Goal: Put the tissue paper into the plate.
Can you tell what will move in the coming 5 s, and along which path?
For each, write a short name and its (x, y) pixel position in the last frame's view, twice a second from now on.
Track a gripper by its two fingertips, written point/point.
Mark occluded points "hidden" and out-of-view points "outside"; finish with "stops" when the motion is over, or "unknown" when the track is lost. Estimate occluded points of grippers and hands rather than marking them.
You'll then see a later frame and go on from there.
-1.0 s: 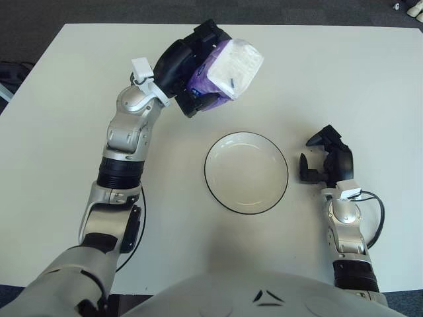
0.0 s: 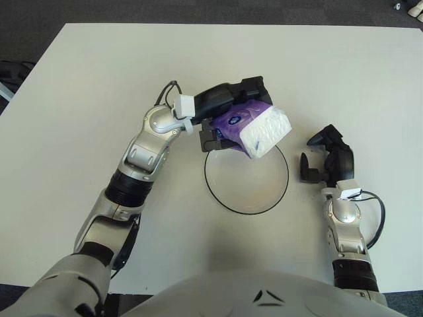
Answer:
purple tissue pack: (249, 127) (250, 145) (242, 157) (235, 161) (240, 170) (242, 168) stops
left gripper: (239, 144)/(272, 111) (237, 159)/(274, 130) (227, 168)/(266, 148) (220, 175)/(263, 151) (223, 175)/(282, 135) (222, 174)/(282, 126) (219, 156)/(269, 110) (209, 118)/(237, 85) (199, 80)/(206, 59) (187, 77)/(183, 65) (184, 85)/(177, 75)

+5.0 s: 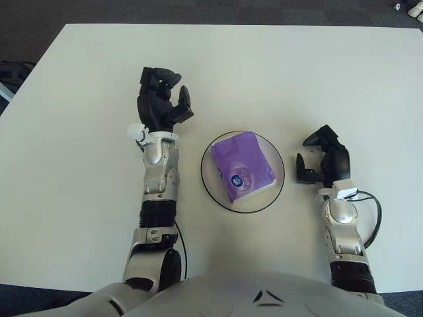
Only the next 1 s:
left gripper: (184, 85)/(177, 75) (182, 110)/(178, 100) (183, 122)/(182, 111)

